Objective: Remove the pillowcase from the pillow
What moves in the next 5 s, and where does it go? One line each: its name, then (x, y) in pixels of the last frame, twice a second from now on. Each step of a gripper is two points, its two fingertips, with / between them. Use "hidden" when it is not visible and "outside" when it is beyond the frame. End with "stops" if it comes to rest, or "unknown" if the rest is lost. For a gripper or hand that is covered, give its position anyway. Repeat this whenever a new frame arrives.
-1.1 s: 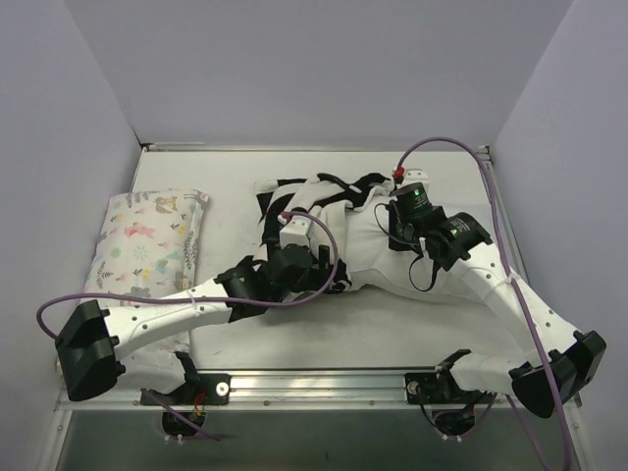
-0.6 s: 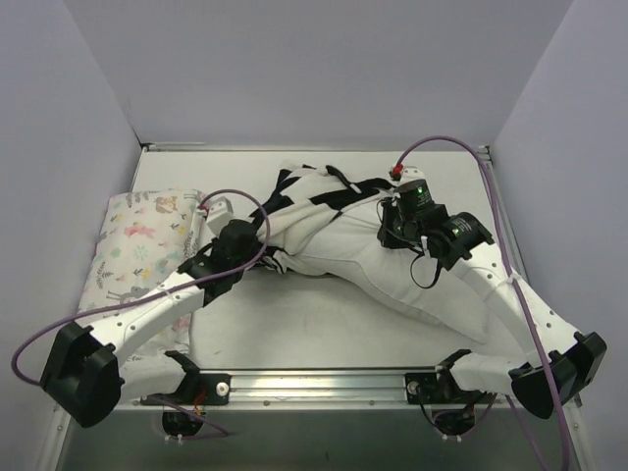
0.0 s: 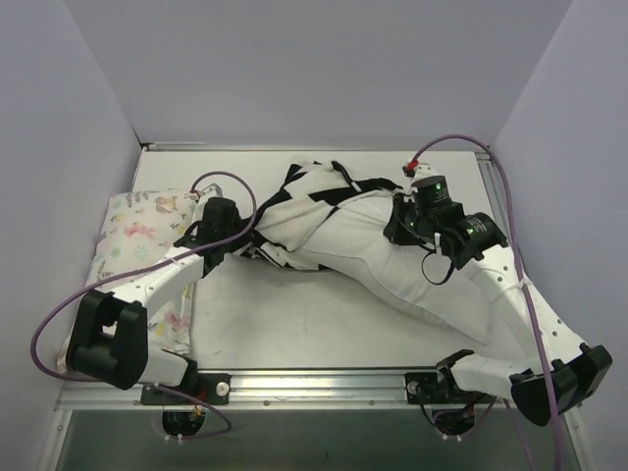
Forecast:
white pillow: (391, 255) (399, 259) (403, 264) (403, 269) (393, 236) (387, 228) (378, 214) (373, 201) (392, 243) (392, 256) (389, 255)
black-and-white checkered pillowcase: (306, 212) (313, 209) (314, 211) (303, 224) (289, 234) (285, 227) (288, 220) (290, 220) (292, 225) (296, 237) (299, 237)
robot's left gripper: (244, 236)/(250, 233) (250, 244)/(275, 235) (275, 237)/(275, 237) (263, 222)/(263, 222) (308, 187)/(308, 187) (313, 181)/(313, 181) (314, 172)/(314, 172) (303, 169)/(317, 170) (280, 130)/(318, 137) (288, 233)/(321, 243) (307, 240)/(313, 240)
robot's right gripper: (386, 232)/(390, 232) (380, 243)/(383, 242) (380, 243)/(383, 242) (388, 233)/(392, 233) (365, 212)/(370, 212) (348, 195)/(385, 192) (361, 255)/(400, 246) (375, 232)/(378, 232) (371, 203)/(375, 203) (375, 219)/(383, 219) (364, 237)/(403, 235)

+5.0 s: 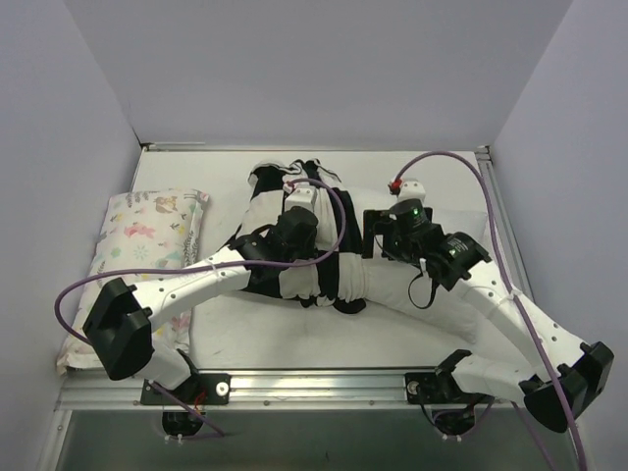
white pillow: (389, 255) (387, 253) (381, 247) (377, 244) (381, 247) (383, 247) (388, 242) (407, 252) (405, 231) (390, 225) (385, 239)
black-and-white checkered pillowcase: (299, 237) (302, 237) (288, 236) (280, 237) (281, 237) (284, 236) (288, 228) (265, 248) (269, 261) (284, 263) (288, 271)
robot's left gripper: (308, 240)/(312, 240) (303, 234)/(303, 234) (230, 213)/(230, 213) (239, 237)/(239, 237) (247, 240)/(247, 240) (261, 238)/(292, 237) (276, 237)/(276, 237) (217, 218)/(217, 218) (226, 238)/(226, 238) (256, 265)/(257, 264) (249, 259)/(266, 255)
robot's right gripper: (364, 242)/(403, 240) (377, 246)/(398, 248) (401, 227)/(403, 228) (387, 231)/(414, 237) (336, 253)/(371, 244) (349, 250)/(353, 249) (360, 229)/(364, 228) (403, 218)/(407, 219) (424, 215)/(428, 216) (402, 189)/(406, 190) (349, 209)/(384, 213)

